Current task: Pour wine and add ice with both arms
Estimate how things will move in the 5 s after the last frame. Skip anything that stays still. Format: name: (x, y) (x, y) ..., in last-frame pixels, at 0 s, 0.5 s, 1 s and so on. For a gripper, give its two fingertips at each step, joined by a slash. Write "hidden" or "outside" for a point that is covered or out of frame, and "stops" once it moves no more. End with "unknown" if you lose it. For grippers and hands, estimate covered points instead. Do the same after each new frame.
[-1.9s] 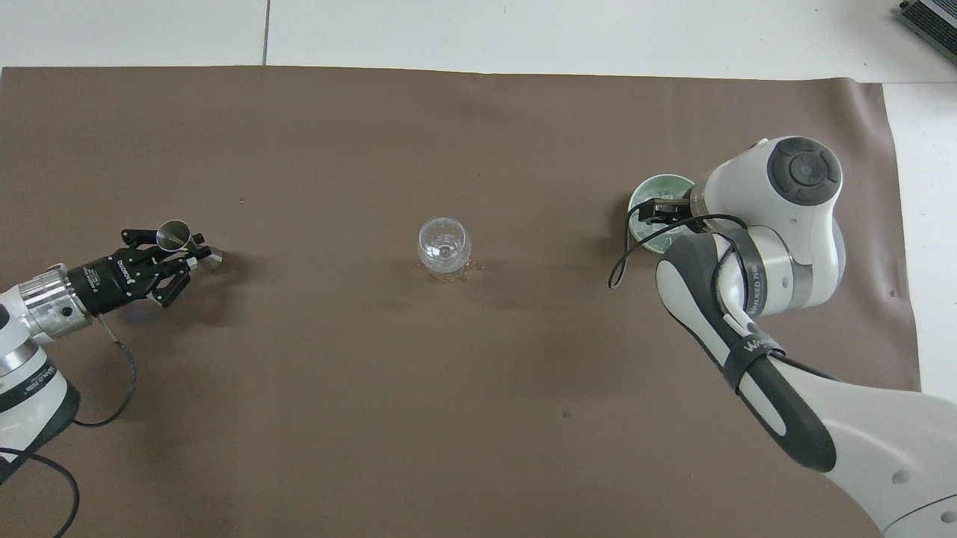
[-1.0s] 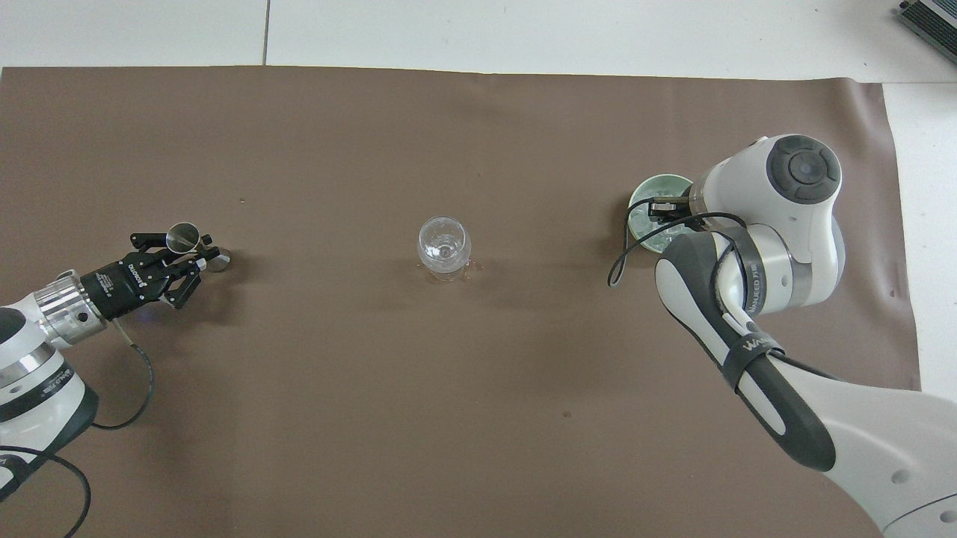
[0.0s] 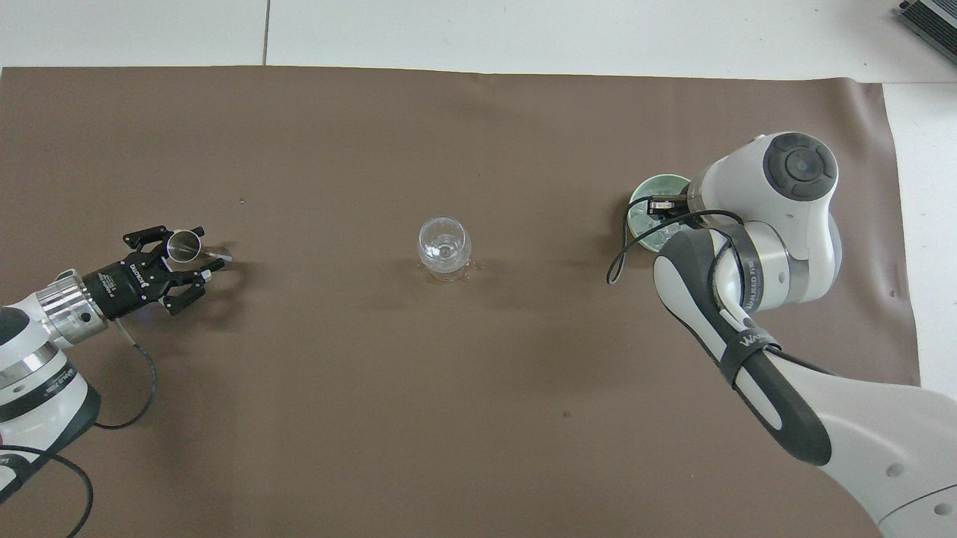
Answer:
clear ice cube: hidden hidden hidden (531, 181) (470, 198) (445, 235) (444, 248) stops
robot's left gripper: (202, 230)/(220, 258) (187, 233)/(212, 279) (153, 236)/(162, 290) (92, 213)/(87, 271) (63, 185)/(27, 230) (71, 172)/(5, 190) (88, 204)/(7, 205) (97, 257)/(12, 249) (96, 264)/(12, 254) stops
robot's right gripper: (679, 217)/(661, 216) (681, 210)/(667, 209) (665, 179)/(649, 174) (546, 180)/(531, 171) (481, 196)/(466, 185) (461, 236)/(445, 227) (463, 243)/(447, 236) (457, 238)/(442, 231) (450, 242)/(435, 235) stops

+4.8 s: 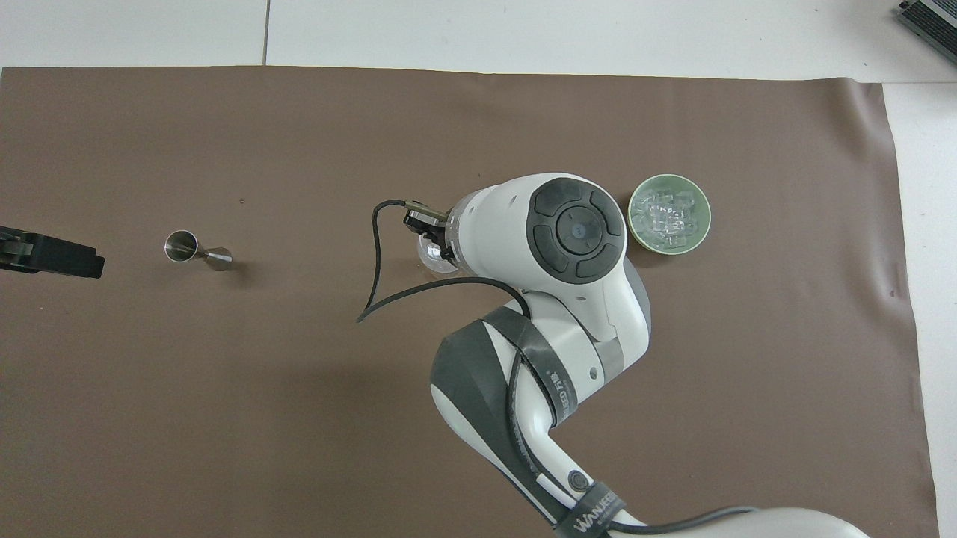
robot's left gripper: (95, 266)/(10, 255) (95, 269)/(10, 258) (90, 269)/(5, 258) (86, 270)/outside (97, 266)/(14, 254) (103, 267)/(21, 254) (121, 278)/(41, 263) (104, 281)/(20, 267) stops
robot's right gripper: (454, 243)/(430, 232) (463, 246)/(438, 235) (640, 255)/(589, 245) (833, 272)/(764, 265) (866, 271)/(791, 266) (903, 270)/(826, 266) (933, 270)/(856, 270) (935, 267)/(857, 267) (941, 276)/(862, 275) (953, 281)/(872, 280) (956, 278)/(875, 278)

